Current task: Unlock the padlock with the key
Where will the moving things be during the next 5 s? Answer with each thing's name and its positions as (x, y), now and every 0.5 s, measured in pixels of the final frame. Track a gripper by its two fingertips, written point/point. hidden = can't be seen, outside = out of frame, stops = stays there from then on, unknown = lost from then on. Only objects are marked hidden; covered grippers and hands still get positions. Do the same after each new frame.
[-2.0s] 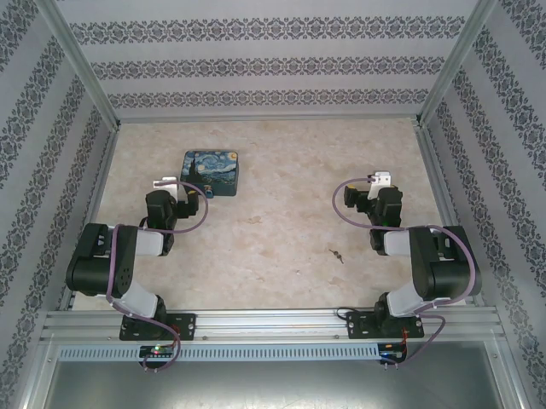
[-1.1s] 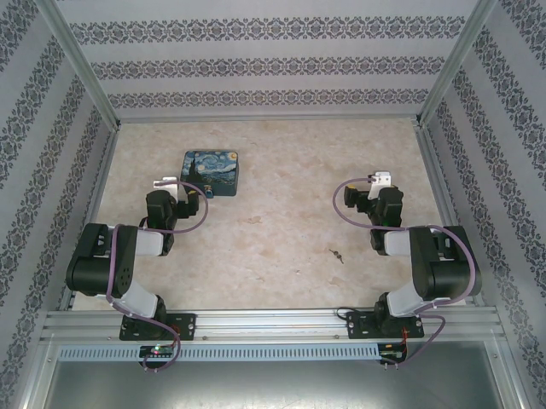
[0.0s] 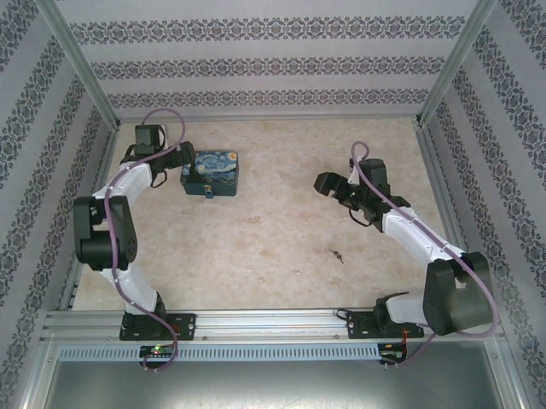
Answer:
Starry Night tin box: (210, 172) (210, 172) (244, 186) (276, 199) stops
small blue padlock: (209, 194) (209, 194) (243, 208) (276, 222) stops
robot's left gripper: (163, 159)/(189, 152) (181, 163)/(204, 154) (221, 179)/(244, 173) (229, 190)/(253, 183) (228, 186)/(252, 178) (232, 193)/(255, 183) (232, 195)/(254, 185) (233, 193)/(256, 184) (241, 201)/(264, 193) (243, 204)/(266, 197) (244, 204)/(267, 197)
robot's right gripper: (318, 182)/(337, 192) (316, 183)/(336, 194) (317, 186)/(337, 197) (318, 192)/(339, 203) (310, 186)/(331, 197) (288, 193)/(308, 203) (287, 196)/(308, 205) (324, 237)/(344, 243) (328, 248)/(346, 253) (325, 252)/(340, 255) (327, 253)/(341, 255)

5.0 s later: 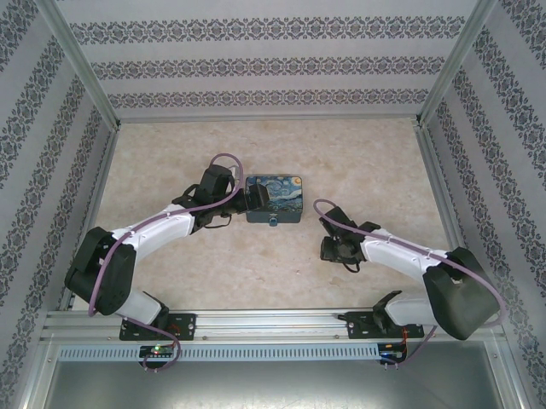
robot's right gripper: (327, 253)/(341, 255) (328, 254)/(338, 254) (329, 250)/(330, 250) (326, 250)/(327, 250) (324, 252)/(325, 252) (316, 251)/(331, 253) (315, 254)/(328, 254) (313, 257)/(319, 256) (313, 253)/(313, 253) stops

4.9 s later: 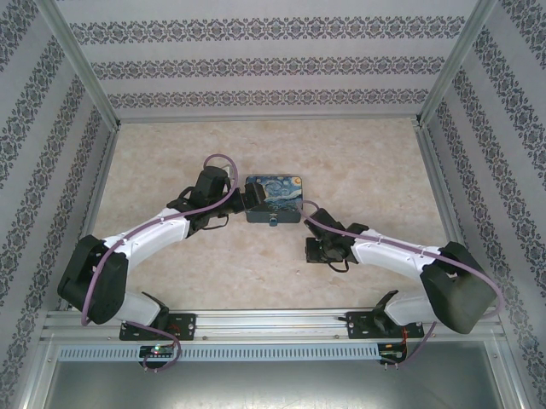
robot's left gripper: (240, 203)/(263, 194) (241, 202)/(264, 193) (241, 202)/(264, 193) (242, 203)/(265, 194) (242, 203)/(264, 195) (242, 204)/(265, 195) (243, 206)/(265, 197) (243, 204)/(265, 196) (257, 202)/(271, 192) (271, 192)/(277, 182) (275, 189)/(282, 185)
robot's right gripper: (311, 254)/(314, 254) (306, 254)/(319, 253) (307, 257)/(319, 255) (304, 268)/(314, 266) (303, 258)/(314, 257) (303, 261)/(313, 260) (304, 260)/(305, 260) (299, 251)/(299, 251) (295, 208)/(295, 208) (290, 197)/(290, 197) (297, 195)/(297, 195)

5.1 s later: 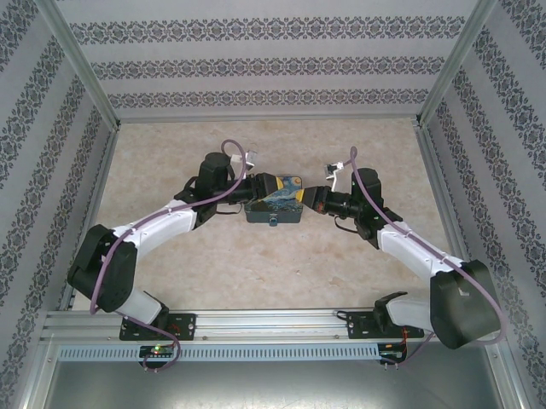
robot's left gripper: (276, 190)/(282, 186) (282, 196)/(286, 189) (285, 198)/(288, 190) (290, 202)/(292, 195) (289, 199)/(290, 192) (284, 201)/(286, 195) (287, 200)/(289, 194) (289, 197)/(291, 192) (292, 195)/(292, 193) (293, 195)/(293, 195) (293, 199)/(293, 199)

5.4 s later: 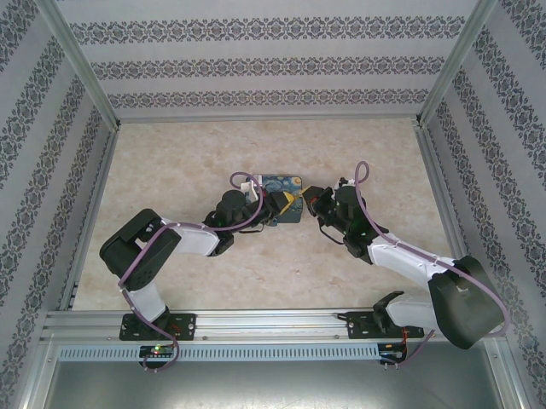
small metal keys on a ring: (298, 196) (298, 197) (291, 216) (284, 235) (281, 242) (278, 246) (278, 246) (278, 246) (278, 246) (278, 246) hidden
robot's left gripper: (292, 197)/(292, 197) (291, 197)/(291, 197) (291, 197)/(291, 197) (291, 197)/(291, 196) (269, 190)/(274, 185) (220, 192)/(236, 176) (208, 193)/(223, 175) (209, 193)/(223, 176) stops
robot's right gripper: (303, 191)/(303, 192) (303, 193)/(303, 193) (303, 193)/(303, 193) (316, 184)/(320, 197) (300, 208)/(311, 217) (274, 239)/(288, 245) (274, 240)/(287, 247) (269, 239)/(281, 245) (272, 243)/(283, 248) (280, 246)/(282, 247) (284, 249)/(285, 249)

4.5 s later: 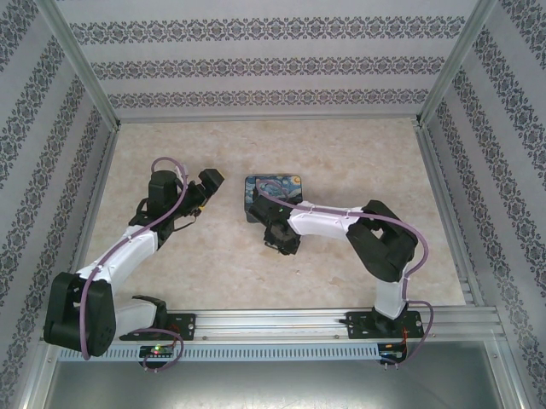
small metal keys on a ring: (278, 246) hidden hidden (303, 205) (302, 201) (304, 192) (299, 189) (298, 188) (299, 188) (302, 190) (304, 194)
robot's left gripper: (210, 195)/(223, 178) (211, 197)/(224, 179) (221, 197)/(233, 182) (260, 199)/(267, 192) (280, 189)/(283, 183) (290, 194)/(292, 188) (296, 197)/(297, 191) (297, 192)/(298, 188) (299, 191)/(299, 190) (299, 190)/(299, 190) (299, 197)/(299, 197)
robot's right gripper: (277, 245)/(284, 248) (280, 246)/(281, 246) (286, 223)/(286, 224) (301, 207)/(302, 207) (303, 202)/(304, 203) (307, 192)/(307, 192) (303, 187)/(303, 187) (302, 186)/(302, 186) (301, 185)/(302, 186) (308, 176)/(311, 191) (338, 177)/(343, 192)

